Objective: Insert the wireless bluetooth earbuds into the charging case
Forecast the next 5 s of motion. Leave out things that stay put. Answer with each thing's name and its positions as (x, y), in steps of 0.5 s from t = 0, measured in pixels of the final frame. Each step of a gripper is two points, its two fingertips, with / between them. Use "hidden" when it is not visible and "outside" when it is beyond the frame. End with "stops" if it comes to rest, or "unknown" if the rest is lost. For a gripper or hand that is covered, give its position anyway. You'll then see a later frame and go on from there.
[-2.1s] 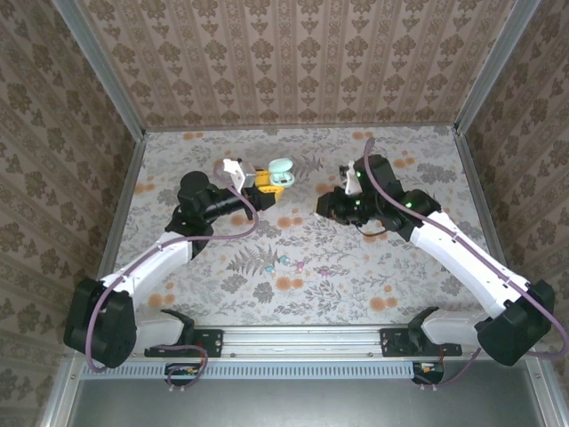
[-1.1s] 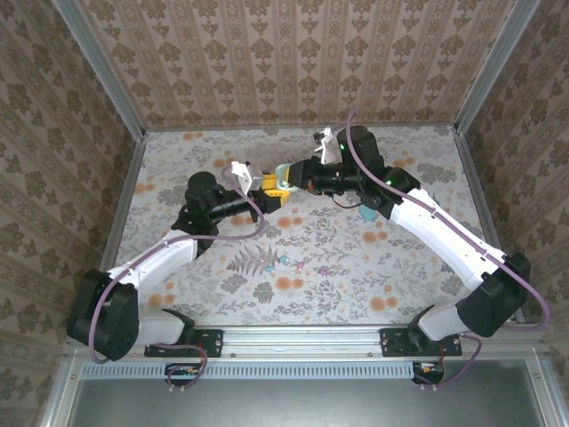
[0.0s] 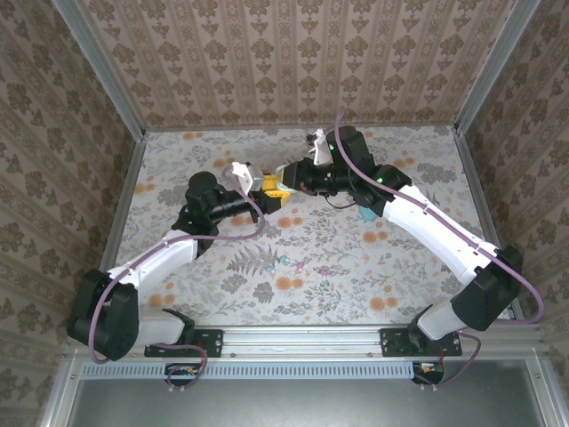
mint green charging case: (288, 178) (288, 178) (287, 178) (288, 178) (290, 181) (292, 181) (291, 179) (291, 176) (293, 176) (303, 191) (308, 198)
robot's left gripper: (284, 183)/(288, 192) (284, 183)/(288, 192) (284, 182)/(288, 191) (284, 182)/(288, 190) (286, 187)/(290, 196) (287, 185)/(291, 194) (288, 176)/(292, 185) (288, 171)/(292, 180) (285, 168)/(296, 189) (252, 163)/(274, 184) (231, 164)/(259, 179)
robot's right gripper: (280, 179)/(284, 180) (280, 178)/(287, 181) (281, 176)/(288, 179) (283, 172)/(290, 175) (303, 150)/(312, 154) (289, 162)/(300, 168) (292, 169)/(300, 179) (291, 167)/(294, 174) (296, 167)/(299, 173) (311, 177)/(316, 182) (307, 195)/(311, 199)

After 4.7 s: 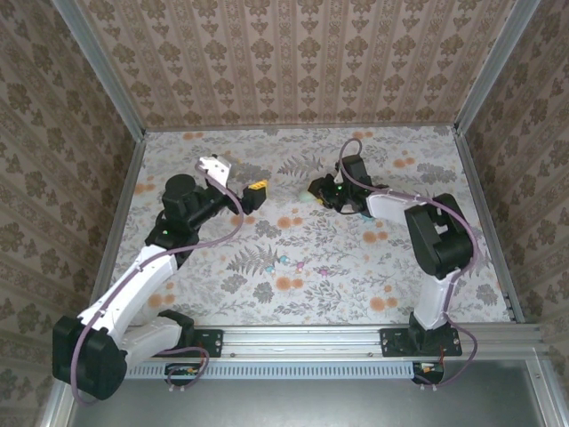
robot's left gripper: (240, 163)/(265, 181) (231, 166)/(259, 180) (230, 166)/(258, 180) (230, 166)/(258, 180) (230, 167)/(258, 178) (231, 166)/(258, 176) (213, 182)/(236, 176) (221, 188)/(242, 178) (228, 190)/(248, 181) stops
robot's right gripper: (309, 190)/(313, 195) (308, 193)/(313, 198) (310, 193)/(317, 199) (315, 197)/(325, 204) (343, 183)/(357, 189) (365, 201)/(380, 208) (307, 187)/(322, 183) (358, 199)/(376, 200) (361, 213)/(379, 212) (361, 213)/(374, 211) (359, 216)/(370, 213)

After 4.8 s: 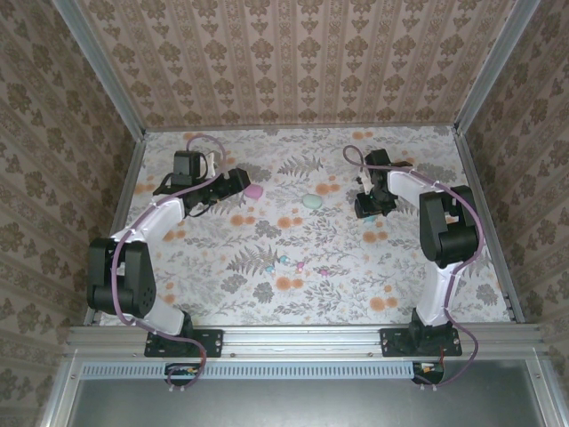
blue charging case: (369, 212) (340, 196) (325, 190) (323, 189) (321, 187) (316, 181) (310, 170) (311, 167) (311, 166) (309, 167) (304, 173)
robot's left gripper: (229, 191)/(249, 181) (242, 180)/(258, 174) (287, 171)/(301, 173) (306, 181)/(318, 184) (313, 184)/(321, 186) (313, 180)/(315, 180) (304, 167)/(305, 165) (304, 166)/(305, 165) (304, 165)/(305, 163) (300, 166)/(305, 163) (275, 177)/(284, 194)
robot's right gripper: (361, 215)/(373, 213) (336, 203)/(345, 197) (320, 199)/(327, 187) (315, 199)/(322, 187) (314, 196)/(321, 184) (315, 198)/(326, 181) (313, 192)/(326, 172) (308, 179)/(318, 161) (308, 176)/(317, 160) (312, 170)/(319, 158) (308, 180)/(310, 170)

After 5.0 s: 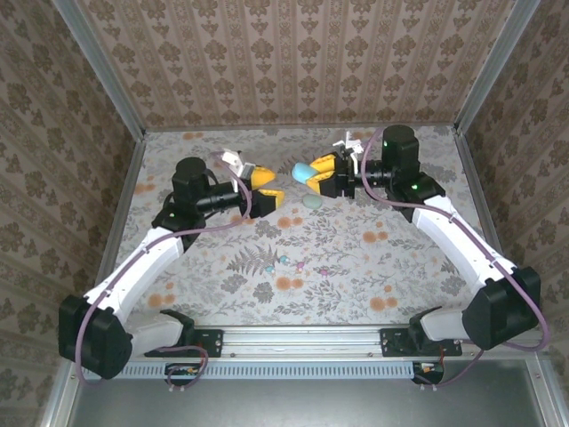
blue charging case: (304, 173) (301, 180) (298, 186) (296, 186) (296, 185) (296, 183) (296, 181) stops
robot's left gripper: (275, 177)/(284, 194) (292, 182)/(295, 202) (292, 183)/(295, 200) (292, 183)/(295, 198) (292, 183)/(295, 196) (292, 184)/(294, 194) (291, 180)/(293, 189) stops
robot's right gripper: (308, 180)/(310, 170) (302, 192)/(302, 182) (301, 193)/(301, 183) (300, 191)/(299, 181) (299, 192)/(299, 181) (299, 192)/(299, 178) (303, 193)/(305, 176) (301, 189)/(303, 173) stops

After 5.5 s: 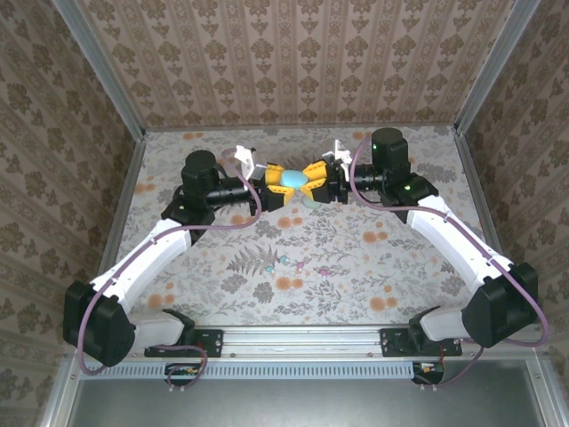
blue charging case: (293, 179) (293, 179) (293, 179) (294, 178) (293, 177) (293, 177) (292, 176) (270, 165) (242, 156) (219, 156) (214, 158)
robot's left gripper: (290, 177)/(294, 191) (291, 177)/(295, 192) (291, 177)/(294, 190) (291, 178)/(294, 188) (290, 177)/(293, 186) (290, 176)/(293, 186) (290, 179)/(293, 189) (282, 177)/(286, 186) (239, 163)/(246, 169) (215, 162)/(224, 168) (214, 165)/(222, 171)
robot's right gripper: (301, 187)/(302, 177) (301, 187)/(302, 177) (301, 187)/(302, 177) (300, 188)/(303, 173) (303, 183)/(309, 167) (299, 184)/(305, 168) (297, 170)/(306, 157) (298, 154)/(309, 147) (302, 184)/(310, 185) (274, 242)/(284, 242) (272, 247)/(282, 245)

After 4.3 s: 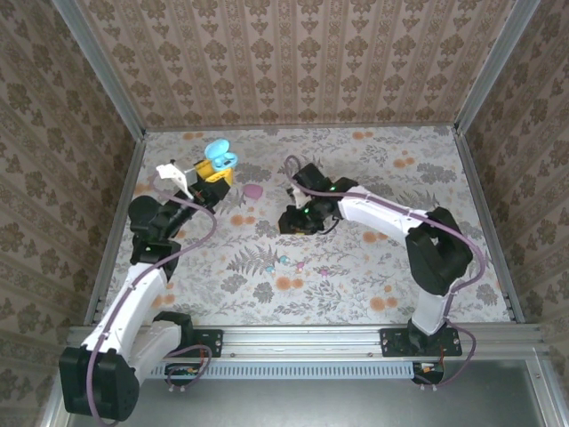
blue earbud: (284, 260) (284, 260) (284, 260) hidden hidden (278, 271) stops
robot's right gripper: (282, 232)/(291, 232) (274, 246)/(284, 245) (274, 253)/(283, 251) (278, 262)/(286, 260) (276, 266)/(284, 264) (276, 266)/(284, 265) (274, 268)/(283, 266) (272, 266)/(281, 264) (274, 270)/(283, 268) stops

